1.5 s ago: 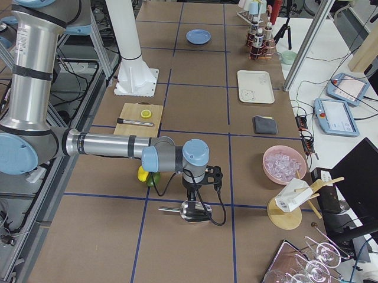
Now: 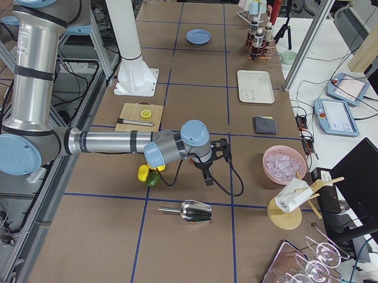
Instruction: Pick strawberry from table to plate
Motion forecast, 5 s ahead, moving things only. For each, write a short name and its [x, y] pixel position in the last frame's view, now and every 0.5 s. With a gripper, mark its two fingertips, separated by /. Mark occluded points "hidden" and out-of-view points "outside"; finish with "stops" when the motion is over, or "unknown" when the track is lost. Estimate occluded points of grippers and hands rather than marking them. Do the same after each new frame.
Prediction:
blue plate: [198, 37] [198, 37] [198, 37] [198, 37] [198, 37] [199, 38] [201, 48] [202, 58] [200, 70] [198, 82] [198, 83]
right gripper: outside outside [209, 22]/[213, 19] [207, 26]/[209, 23] [203, 32]/[204, 29] [203, 33]/[203, 31] [206, 43]/[205, 41] [206, 54]/[205, 52] [203, 64]/[203, 62] [201, 75]/[201, 73] [209, 59]/[209, 56]

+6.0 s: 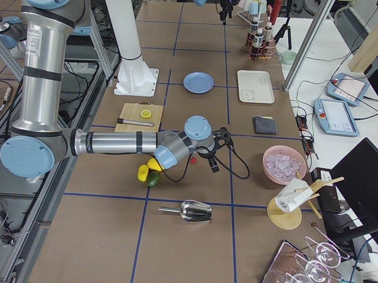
small red strawberry: [193, 160] [193, 160] [193, 160] [193, 160] [194, 157] [195, 153] [197, 148] [201, 116] [204, 84] [202, 79] [200, 81]
left gripper: [216, 172]/[214, 167] [210, 165]/[209, 160] [204, 160]/[203, 155] [195, 162]/[195, 158] [195, 159]/[194, 155] [196, 154]/[195, 151] [197, 150]/[196, 147] [201, 117]/[200, 114] [205, 85]/[204, 82] [203, 79]/[202, 77] [201, 82]/[200, 79]

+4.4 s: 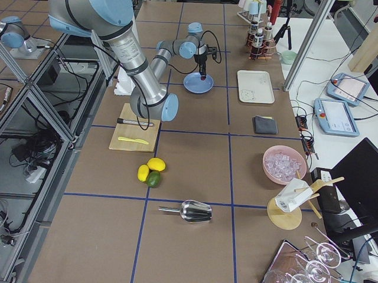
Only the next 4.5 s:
left gripper: [204, 78]/[203, 76] [202, 81]/[201, 79] [200, 84]/[199, 81] [200, 84]/[199, 80] [211, 84]/[210, 80] [222, 86]/[221, 82] [226, 126]/[226, 122] [230, 166]/[231, 161] [214, 181]/[215, 176] [199, 196]/[199, 192]

